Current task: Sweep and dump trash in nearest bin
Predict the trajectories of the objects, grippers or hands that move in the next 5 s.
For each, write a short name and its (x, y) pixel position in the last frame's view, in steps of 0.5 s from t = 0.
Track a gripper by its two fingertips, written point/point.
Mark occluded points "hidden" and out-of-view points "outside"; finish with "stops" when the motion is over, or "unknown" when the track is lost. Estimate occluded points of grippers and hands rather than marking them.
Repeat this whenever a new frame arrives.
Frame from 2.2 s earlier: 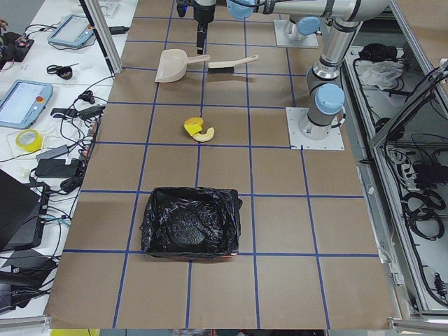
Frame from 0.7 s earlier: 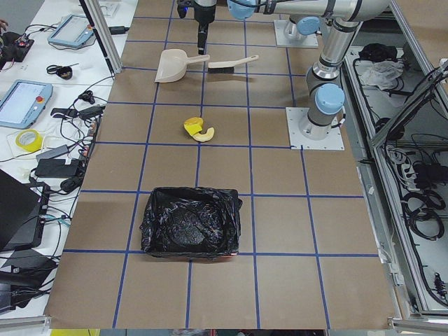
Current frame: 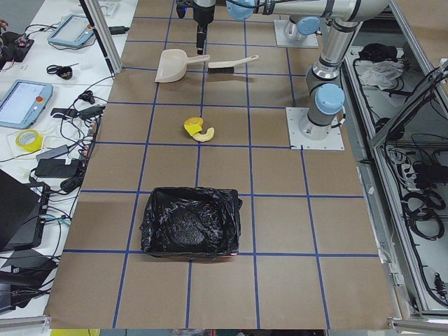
beige dustpan: (176, 65) (176, 65) (176, 65) (176, 65) (176, 65) (176, 65) (176, 65) (176, 65) (171, 57) (160, 60) (146, 71)
robot's left gripper: (200, 55)/(202, 42) (194, 58)/(196, 45) (186, 61)/(187, 48) (185, 57)/(187, 44) (191, 58)/(194, 46) (196, 62)/(200, 50) (200, 65)/(203, 54) (203, 66)/(205, 58) (202, 61)/(203, 57) (184, 58)/(186, 54) (175, 75)/(178, 69)
robot's right gripper: (215, 1)/outside (217, 3)/outside outside (244, 13)/(243, 3) (244, 39)/(242, 28) (241, 53)/(238, 42) (239, 60)/(236, 50) (241, 64)/(238, 54) (245, 68)/(242, 58) (247, 68)/(245, 63) (247, 66)/(246, 65)

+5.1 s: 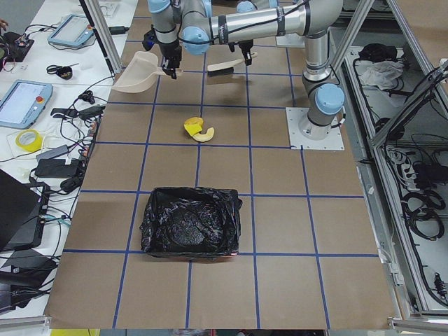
beige dustpan: (142, 74) (153, 102) (166, 125) (182, 138) (188, 147) (190, 155) (193, 159) stops
beige hand brush with black bristles: (227, 66) (228, 66) (228, 66) (228, 66) (227, 64) (221, 56) (216, 61) (216, 77) hidden hidden hidden
robot's left gripper: (175, 80)/(178, 74) (179, 111)/(184, 105) (190, 146)/(197, 141) (190, 166)/(198, 163) (188, 176)/(197, 176) (188, 184)/(196, 183) (188, 188)/(196, 187) stops
robot's right gripper: (246, 66)/(246, 65) (245, 66)/(244, 64) (245, 69)/(243, 59) (244, 68)/(242, 60) (244, 66)/(243, 62) (236, 55)/(235, 51) (235, 60)/(234, 57) (232, 91)/(232, 88) (231, 116)/(231, 112) (229, 121)/(229, 118) (225, 124)/(225, 120)

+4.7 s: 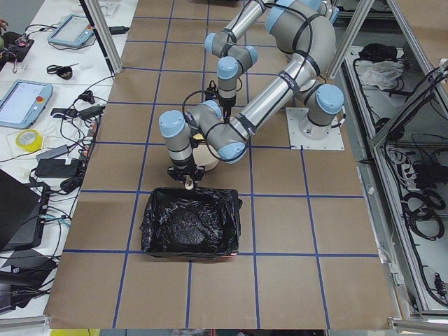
curved pale croissant: (204, 136) (204, 136) (203, 141) (202, 146) (202, 146) (201, 147) (201, 148) (201, 148) (201, 148) (201, 151) (201, 154)
robot's right gripper: (226, 123)/(227, 120) (225, 125)/(226, 121) (226, 129)/(227, 126) (229, 132)/(229, 129) (231, 139)/(232, 136) (233, 132)/(234, 130) (222, 124)/(223, 121) (216, 127)/(217, 124) (216, 132)/(217, 129) (219, 136)/(220, 133) (220, 141)/(221, 138)

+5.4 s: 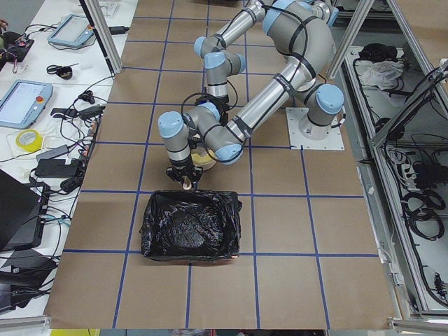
beige dustpan: (193, 158) (193, 158) (191, 152) (188, 147) (185, 155) (181, 170) (177, 184) (174, 212) (170, 242) (175, 241) (179, 238)
beige hand brush with black bristles: hidden hidden hidden (209, 71) (214, 68) (222, 64) (230, 61) (231, 63) (231, 67) stops
oval yellow-orange bread roll: hidden hidden hidden hidden hidden hidden (166, 171) (166, 196) (166, 224) (177, 219) (188, 212)
yellow and green sponge piece: hidden hidden hidden hidden hidden hidden (167, 186) (165, 211) (163, 240) (166, 238) (171, 233)
curved pale croissant: (201, 158) (201, 157) (200, 151) (199, 145) (195, 152) (191, 165) (187, 178) (187, 205) (187, 233) hidden hidden
robot's left gripper: (185, 187)/(193, 187) (185, 187)/(193, 187) (184, 184)/(192, 184) (183, 175)/(191, 175) (183, 171)/(192, 170) (185, 183)/(194, 181) (193, 213)/(203, 210) (205, 254)/(216, 250) (196, 280)/(207, 276) (184, 270)/(196, 267) (183, 266)/(195, 265)
robot's right gripper: (222, 143)/(224, 140) (223, 127)/(224, 124) (218, 99)/(219, 96) (224, 81)/(225, 78) (236, 67)/(236, 64) (243, 58)/(243, 55) (247, 61)/(247, 58) (248, 66)/(248, 62) stops

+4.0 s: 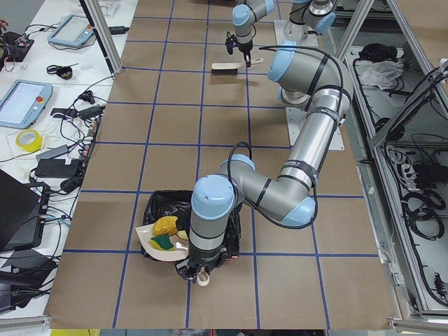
beige dustpan: (170, 244) (175, 241) (180, 238) (183, 236) (183, 236) (179, 228) (170, 214) (154, 180) (132, 135) (134, 102) (140, 77)
oval yellow-orange bread roll: (166, 225) (177, 219) (189, 212) (198, 206) stops
yellow and green sponge piece: (162, 242) (167, 238) (171, 233) (175, 229) (177, 228) stops
curved pale croissant: (187, 235) hidden hidden hidden (193, 217) stops
robot's left gripper: (195, 281)/(206, 276) (184, 269)/(196, 267) (183, 266)/(196, 265) (178, 257)/(192, 257) (172, 249)/(186, 250) (165, 240)/(178, 241) (157, 227)/(170, 230) (151, 188)/(164, 189) (152, 151)/(163, 150) (156, 107)/(163, 103) (174, 81)/(178, 76)
robot's right gripper: (248, 68)/(247, 65) (247, 68)/(247, 65) (248, 69)/(247, 65) (247, 70)/(246, 64) (243, 68)/(242, 56) (231, 53)/(230, 41) (215, 35)/(213, 24) (206, 16)/(203, 4) (208, 2)/outside outside outside

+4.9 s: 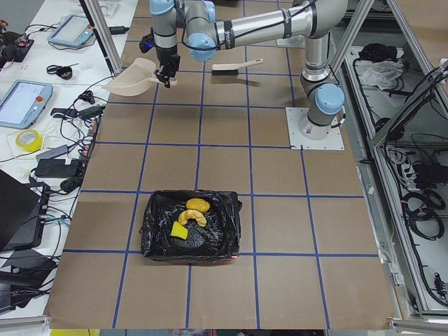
beige dustpan: (136, 78) (151, 73) (167, 68) (183, 63) (182, 64) (181, 65) (183, 66) stops
robot's left gripper: (169, 88)/(173, 83) (191, 68)/(193, 63) (204, 62)/(205, 57) (210, 62)/(212, 57) (209, 64)/(210, 59) (209, 65)/(210, 60) (210, 64)/(211, 60) (212, 63)/(212, 58) (209, 60)/(210, 49) (194, 63)/(193, 48) (194, 66)/(195, 51)

